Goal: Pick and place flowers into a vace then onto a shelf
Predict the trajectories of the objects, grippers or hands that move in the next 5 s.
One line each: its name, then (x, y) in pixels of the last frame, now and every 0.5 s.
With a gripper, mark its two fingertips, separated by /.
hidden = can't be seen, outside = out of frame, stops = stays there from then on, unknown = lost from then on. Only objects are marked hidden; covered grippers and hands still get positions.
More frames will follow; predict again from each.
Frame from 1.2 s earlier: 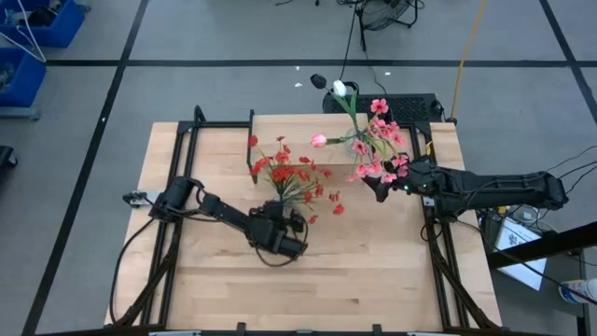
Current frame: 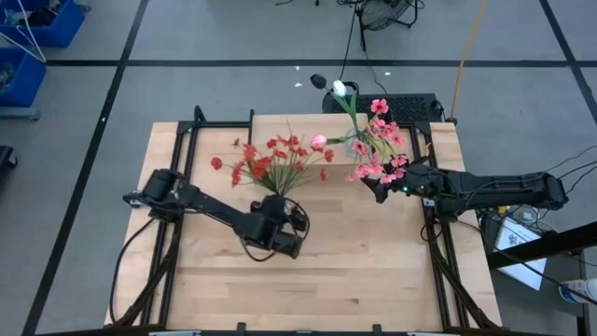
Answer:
glass vase with red flowers: (276, 173) (264, 142) (263, 105) (280, 99) (288, 99) (292, 95) stops
robot's left gripper: (281, 198)/(297, 203) (274, 167)/(291, 173) (273, 133)/(290, 138) (280, 131)/(297, 136) (284, 133)/(301, 138) (285, 140)/(302, 144) (285, 141)/(303, 146) (288, 141)/(306, 148) (288, 148)/(310, 157) (297, 171)/(317, 186) (309, 211)/(321, 229)
robot's right gripper: (362, 177)/(373, 166) (362, 177)/(373, 166) (362, 177)/(373, 166) (362, 176)/(373, 167) (362, 178)/(373, 170) (361, 179)/(372, 171) (361, 180)/(372, 171) (361, 180)/(372, 171) (361, 180)/(372, 171) (361, 180)/(370, 171) (361, 185)/(366, 178)

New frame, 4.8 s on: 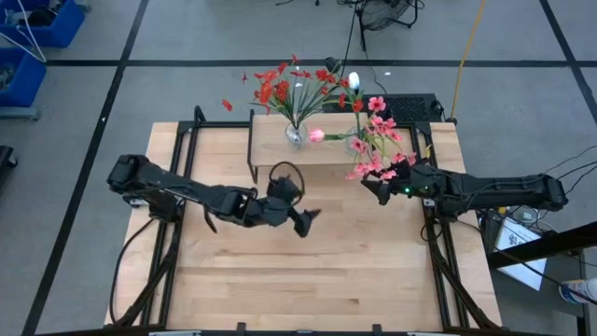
robot's left gripper: (304, 191)/(320, 208) (306, 215)/(319, 230) (303, 212)/(304, 213) (267, 194)/(267, 195) (243, 189)/(243, 189) stops
robot's right gripper: (362, 180)/(370, 171) (364, 190)/(364, 190) (382, 180)/(382, 180) (393, 171)/(393, 171) (396, 165)/(396, 165) (386, 176)/(386, 176) (380, 172)/(380, 172) stops

